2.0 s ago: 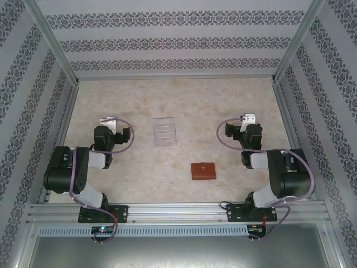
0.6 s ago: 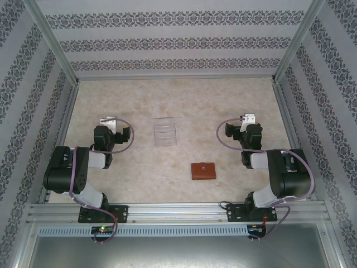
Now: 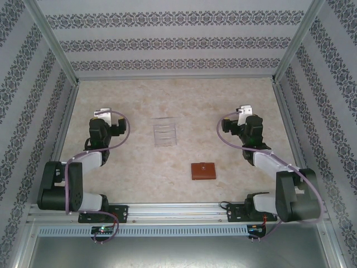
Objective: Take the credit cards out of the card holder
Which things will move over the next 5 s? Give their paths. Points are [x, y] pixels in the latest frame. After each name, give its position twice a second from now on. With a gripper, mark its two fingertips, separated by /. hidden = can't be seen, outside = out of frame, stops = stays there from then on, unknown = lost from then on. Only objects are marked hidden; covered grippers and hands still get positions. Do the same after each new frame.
brown leather card holder: [204, 171] [204, 171] [204, 171] [204, 171] [204, 171] [204, 171] [203, 170] [199, 168] [185, 162] [175, 164] [173, 166]
robot's left gripper: [101, 118]/[121, 118] [101, 116]/[120, 112] [109, 123]/[127, 116] [110, 131]/[128, 125] [109, 134]/[128, 130] [102, 135]/[121, 129] [101, 135]/[120, 129] [101, 135]/[120, 129] [101, 135]/[120, 129] [103, 137]/[121, 131] [111, 138]/[126, 131]
robot's right gripper: [226, 117]/[246, 115] [214, 125]/[232, 120] [197, 154]/[209, 139] [205, 177]/[207, 158] [205, 179]/[204, 160] [203, 179]/[201, 161] [203, 178]/[201, 162] [195, 174]/[200, 160] [179, 161]/[190, 156] [168, 162]/[182, 161] [163, 164]/[181, 163]

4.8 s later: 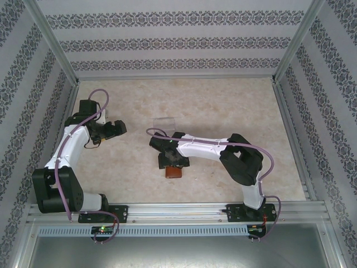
robot's left gripper: [106, 138]/[123, 131] [129, 139]/[140, 134] [163, 155]/[165, 154] [172, 162]/[172, 161] [170, 158]/[170, 158] stops
robot's right gripper: [166, 165]/[182, 164] [164, 158]/[182, 158] [177, 160]/[191, 163] [175, 163]/[187, 166] [176, 163]/[188, 166] [172, 165]/[184, 167] [172, 166]/[185, 166] [175, 166]/[187, 164] [177, 165]/[185, 163] [173, 167]/[181, 164] [173, 166]/[181, 163]

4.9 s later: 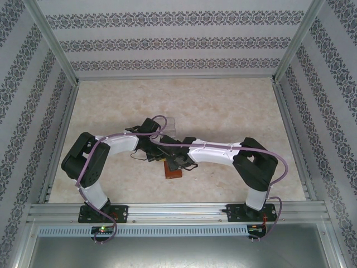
robot's left gripper: [169, 159]/[169, 159] [169, 160]/[169, 160] [169, 160]/[169, 160] [168, 160]/[169, 160] [164, 159]/[168, 158] [159, 158]/[170, 158] [160, 161]/[175, 163] [161, 163]/[179, 166] [161, 164]/[179, 167] [162, 164]/[178, 166] [162, 160]/[177, 162]
robot's right gripper: [173, 166]/[182, 163] [175, 165]/[180, 164] [179, 162]/[181, 162] [187, 161]/[191, 161] [187, 162]/[188, 162] [184, 167]/[185, 167] [186, 169]/[187, 169] [188, 170]/[189, 170] stops

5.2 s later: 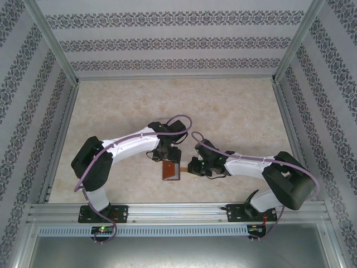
robot's left gripper: [162, 159]/[175, 162] [158, 163]/[166, 164] [153, 166]/[156, 166] [157, 166]/[158, 166] [161, 165]/[161, 165] [161, 165]/[162, 165] [157, 168]/[160, 167] [151, 168]/[159, 168] [149, 163]/[156, 164] [162, 157]/[166, 157] [165, 163]/[169, 163]
robot's right gripper: [189, 170]/[191, 171] [189, 170]/[191, 170] [189, 168]/[191, 168] [193, 167]/[196, 167] [189, 157]/[195, 158] [180, 162]/[189, 163] [180, 164]/[188, 165] [181, 165]/[188, 166] [181, 166]/[188, 166] [180, 164]/[187, 165] [178, 166]/[185, 167]

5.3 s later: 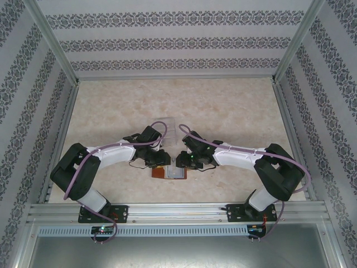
pale credit card: [175, 167] [175, 167] [175, 167] [175, 167] [175, 167] [174, 167] [174, 167] [172, 167] [169, 166] stops
robot's left gripper: [165, 165]/[170, 164] [167, 166]/[170, 165] [167, 166]/[169, 165] [166, 166]/[168, 166] [165, 166]/[167, 166] [166, 166]/[169, 165] [166, 166]/[169, 166] [168, 166]/[170, 166] [163, 165]/[164, 165] [160, 164]/[161, 164] [160, 164]/[161, 164]

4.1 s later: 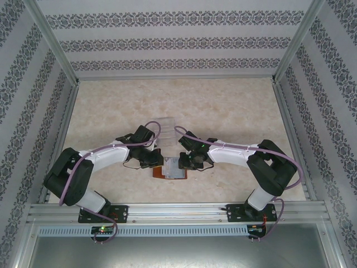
pale credit card: [168, 166] [167, 166] [166, 166] [165, 166] [165, 163] [165, 160] [165, 156] [163, 146] [164, 133] [164, 130] [165, 126]
robot's left gripper: [162, 165]/[163, 164] [160, 164]/[161, 164] [160, 164]/[160, 164] [161, 165]/[163, 165] [163, 166]/[164, 165] [163, 160]/[164, 160] [163, 155]/[164, 155] [161, 145]/[162, 145] [162, 136]/[162, 136] [162, 129]/[163, 129] [161, 125]/[161, 125]
robot's right gripper: [181, 167]/[185, 167] [181, 167]/[185, 167] [181, 167]/[185, 167] [181, 167]/[185, 167] [181, 167]/[185, 167] [183, 166]/[187, 166] [184, 164]/[189, 164] [189, 160]/[194, 160] [194, 156]/[199, 157] [196, 154]/[201, 155] [196, 152]/[201, 152]

